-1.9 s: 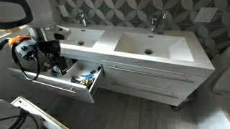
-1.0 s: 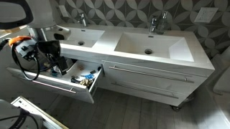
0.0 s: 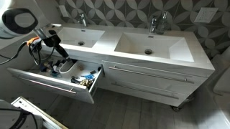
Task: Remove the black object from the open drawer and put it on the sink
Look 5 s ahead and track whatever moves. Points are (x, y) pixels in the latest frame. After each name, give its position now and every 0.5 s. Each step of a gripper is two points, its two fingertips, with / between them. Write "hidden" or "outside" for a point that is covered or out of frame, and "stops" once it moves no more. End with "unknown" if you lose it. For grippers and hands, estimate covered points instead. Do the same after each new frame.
gripper: (70, 60)/(65, 56) (78, 65)/(73, 61) (81, 69)/(76, 65) (81, 69)/(76, 65) (82, 70)/(76, 67) (85, 69)/(79, 66) (88, 73)/(83, 70) (91, 73)/(85, 70) (92, 71)/(86, 69) (95, 69)/(89, 67) (97, 70)/(91, 67)

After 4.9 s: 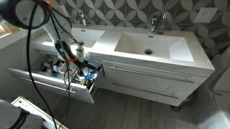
gripper: (96, 70)/(91, 67) (98, 70)/(92, 68) (99, 70)/(95, 68) (99, 70)/(97, 69) (98, 69)/(98, 69) (94, 69)/(94, 69) (94, 68)/(92, 67) (96, 68)/(94, 67) (98, 69)/(96, 68) (100, 70)/(98, 69) (100, 70)/(99, 69)

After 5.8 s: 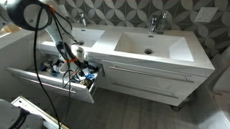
small round black object: (97, 69) (90, 69) (85, 71) (80, 72) (76, 70) (74, 67) (73, 64) (72, 63) (71, 59) (76, 48) (85, 35)
gripper: (96, 70)/(95, 70) (88, 71)/(88, 71) (84, 70)/(84, 70) (79, 73)/(78, 73) (76, 72)/(76, 72) (73, 68)/(72, 67) (73, 65)/(72, 64) (72, 65)/(72, 65) (69, 62)/(69, 62) (75, 49)/(75, 48) (85, 35)/(84, 34)

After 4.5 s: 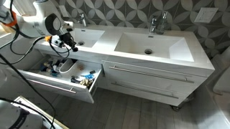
small round black object: (75, 49) (85, 36) (91, 31) (91, 32) (93, 34) (97, 38) (102, 40) (104, 42) (106, 40) stops
gripper: (75, 50)/(74, 49) (84, 35)/(84, 35) (90, 31)/(90, 31) (91, 32)/(90, 32) (92, 34)/(91, 34) (97, 38)/(96, 37) (102, 41)/(101, 40) (104, 44)/(104, 43) (107, 41)/(104, 39) (106, 36)/(100, 31) (106, 32)/(99, 28)

